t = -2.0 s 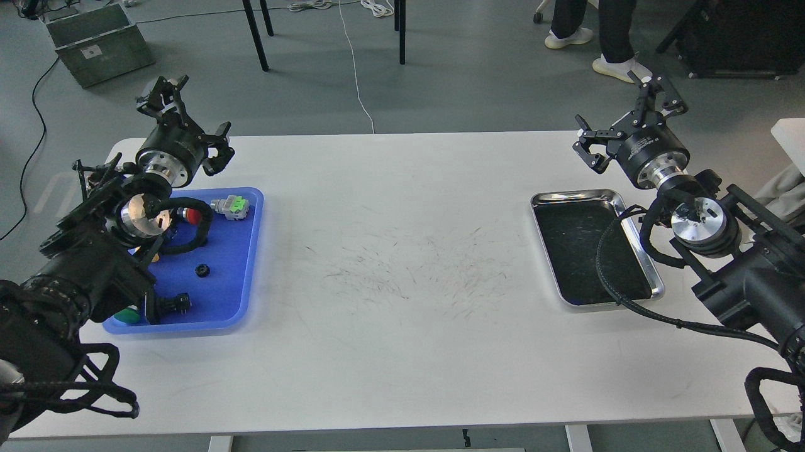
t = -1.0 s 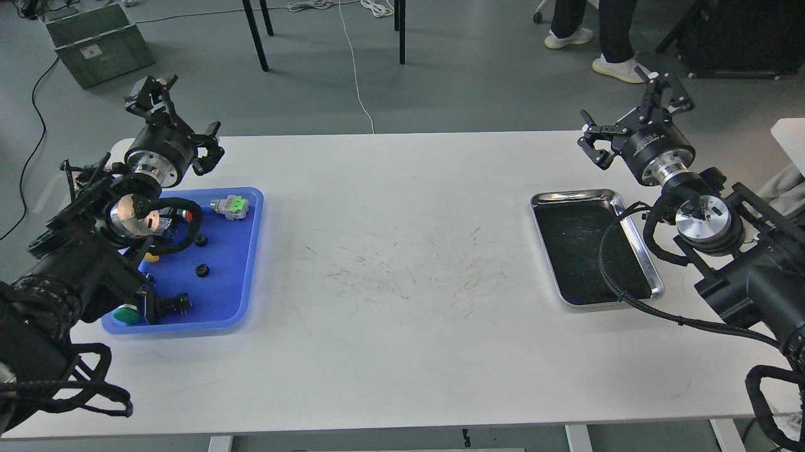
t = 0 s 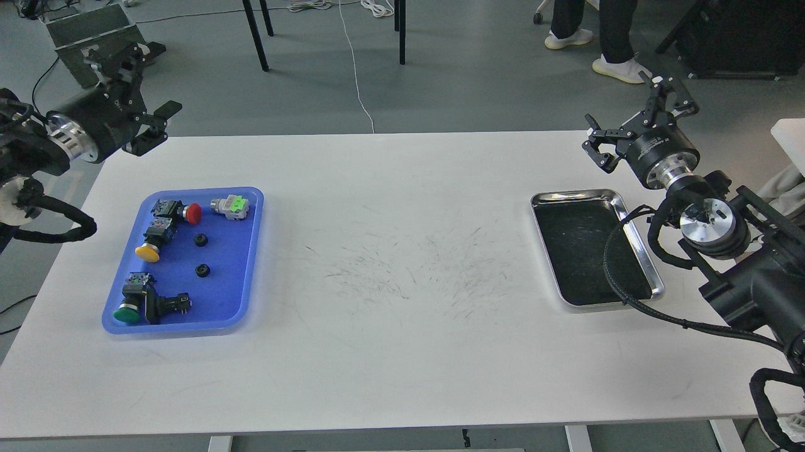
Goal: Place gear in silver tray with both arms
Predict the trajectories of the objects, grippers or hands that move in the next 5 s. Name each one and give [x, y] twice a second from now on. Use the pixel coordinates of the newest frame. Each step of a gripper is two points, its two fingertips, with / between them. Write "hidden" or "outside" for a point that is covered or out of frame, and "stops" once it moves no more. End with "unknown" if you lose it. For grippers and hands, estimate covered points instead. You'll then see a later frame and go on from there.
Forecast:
robot's left gripper: [162, 49]/[181, 103] [184, 159]/[166, 198] [215, 214]/[173, 211] [240, 223]/[199, 215] [231, 241]/[192, 231] [225, 242]/[195, 234] [208, 243]/[198, 240] [205, 237]/[201, 236] [220, 145]/[215, 143] [389, 164]/[385, 161] [430, 196]/[425, 194]
robot's right gripper: [643, 76]/[594, 115] [649, 71]/[598, 109] [655, 69]/[603, 107] [669, 66]/[615, 105] [669, 68]/[616, 106] [668, 69]/[615, 108] [667, 70]/[614, 109] [666, 69]/[613, 108] [670, 67]/[617, 107] [685, 66]/[631, 106] [687, 70]/[634, 110]

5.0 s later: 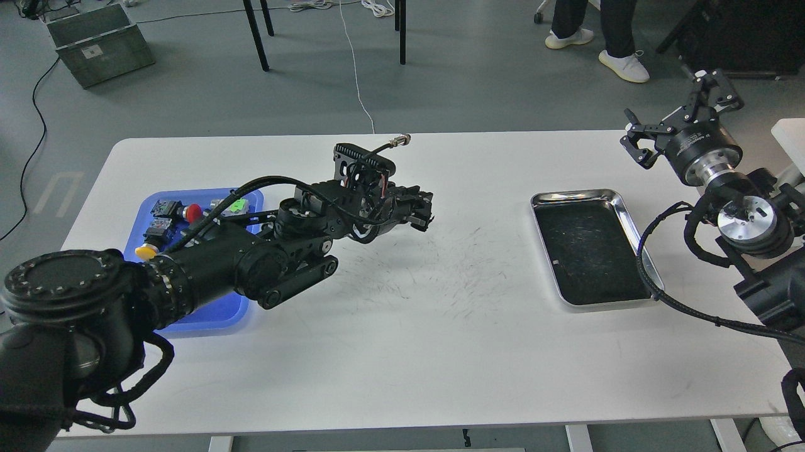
robot's left gripper: [431, 199]/[426, 197] [462, 258]/[457, 255] [467, 272]/[446, 262] [480, 240]/[437, 231] [429, 98]/[399, 130] [250, 45]/[268, 97] [178, 66]/[214, 114] [164, 70]/[202, 117] stops
robot's right gripper: [687, 70]/[634, 110] [687, 71]/[634, 111] [688, 74]/[634, 113] [686, 75]/[633, 114] [692, 68]/[637, 108] [651, 11]/[601, 63] [468, 78]/[489, 123] [416, 241]/[461, 237] [428, 274]/[471, 263] [439, 276]/[465, 266] [452, 273]/[455, 272]

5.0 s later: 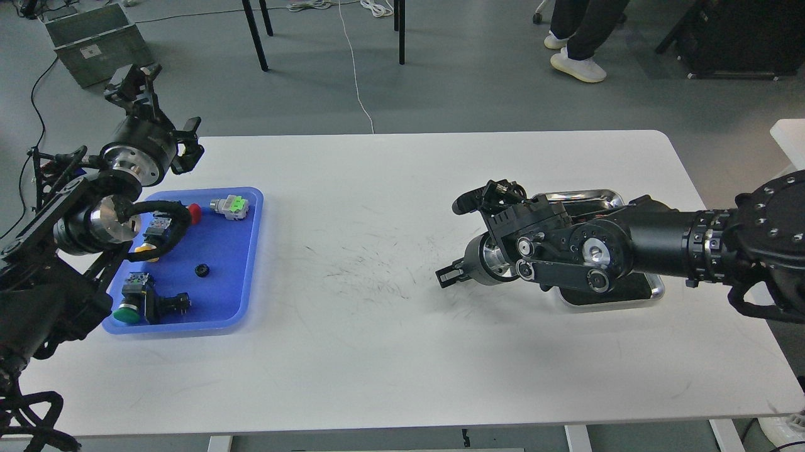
robot's left gripper: [159, 69]/[197, 116] [158, 69]/[196, 116] [161, 69]/[199, 116] [162, 70]/[199, 117] [163, 73]/[200, 120] [161, 72]/[198, 119] [149, 58]/[181, 109] [134, 28]/[155, 86] [212, 145]/[188, 177] [226, 222]/[183, 214] [225, 253]/[185, 240]
robot's right gripper: [452, 274]/[455, 273] [466, 217]/[468, 217] [574, 178]/[575, 178] [574, 211]/[575, 211] [572, 222]/[589, 222] [554, 208]/[594, 209] [551, 46]/[569, 83] [660, 31]/[613, 77] [665, 99]/[617, 137] [666, 112]/[619, 148] [665, 112]/[618, 149]

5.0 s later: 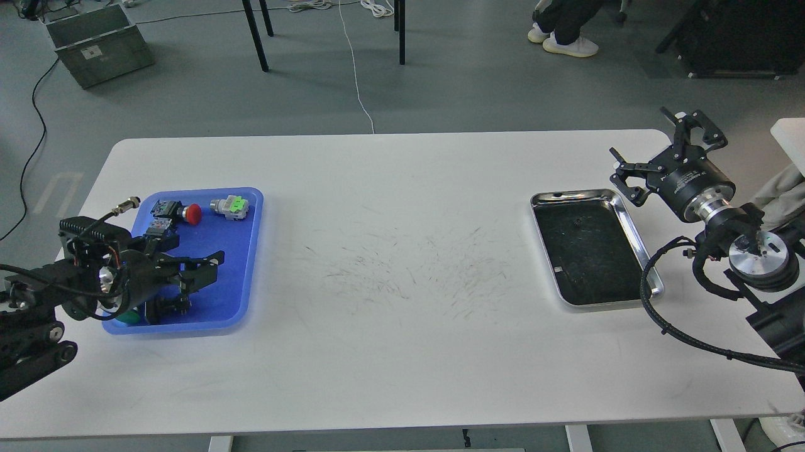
robot's left gripper: [225, 254]/[185, 240] [224, 267]/[191, 255] [215, 272]/[195, 264] [204, 269]/[202, 268] [206, 198]/[204, 196] [360, 185]/[357, 183] [488, 246]/[485, 244] [463, 261]/[460, 259] [463, 276]/[456, 272] [471, 284]/[443, 271] [472, 252]/[432, 239]
robot's right gripper: [665, 112]/[618, 149] [664, 115]/[617, 152] [661, 114]/[615, 151] [661, 113]/[614, 150] [649, 107]/[604, 146] [652, 104]/[609, 145] [656, 100]/[612, 142] [659, 92]/[614, 134] stops

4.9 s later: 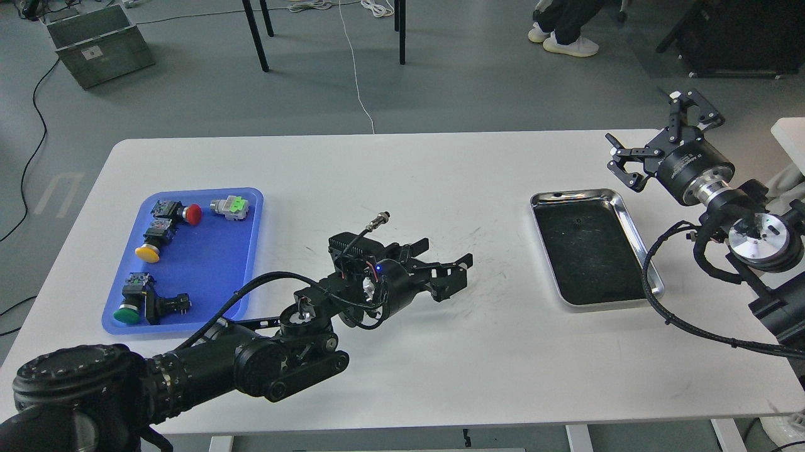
robot's left gripper: [473, 263]/[433, 248] [406, 104]/[378, 130] [201, 38]/[225, 91] [180, 53]/[217, 103] [152, 61]/[190, 109] [154, 62]/[191, 110] [155, 60]/[193, 108] [155, 60]/[193, 108] [155, 59]/[192, 108] [153, 58]/[191, 107] [158, 54]/[194, 103]
robot's right gripper: [660, 93]/[615, 134] [623, 61]/[581, 109] [479, 56]/[479, 114] [375, 188]/[420, 203] [395, 255]/[441, 246] [420, 280]/[464, 267] [428, 289]/[469, 273] [433, 291]/[467, 278] [437, 291]/[460, 281] [452, 286]/[453, 286] [471, 197]/[472, 197]

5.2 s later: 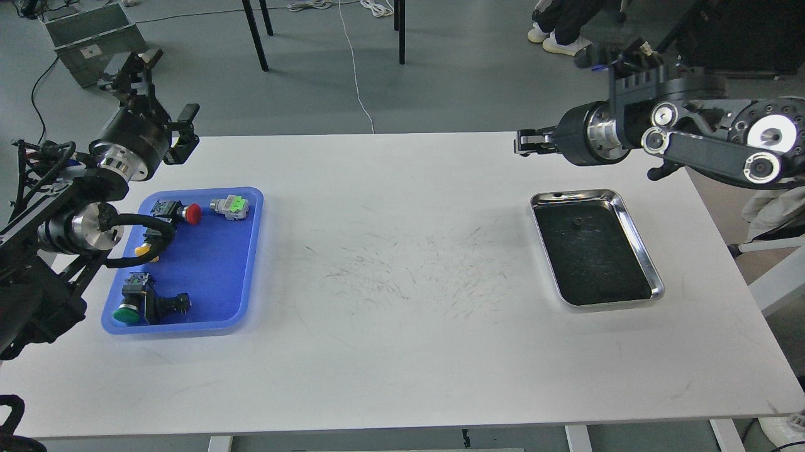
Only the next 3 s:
robot's left gripper: [159, 54]/[195, 103] [162, 54]/[197, 104] [161, 54]/[197, 103] [160, 54]/[196, 103] [156, 49]/[192, 99] [178, 25]/[215, 77] [184, 33]/[227, 79]
robot's right gripper: [520, 150]/[521, 150] [621, 210]/[622, 210] [618, 258]/[622, 259] [580, 249]/[625, 253] [587, 151]/[627, 169] outside/[634, 33] [650, 58]/[596, 96]

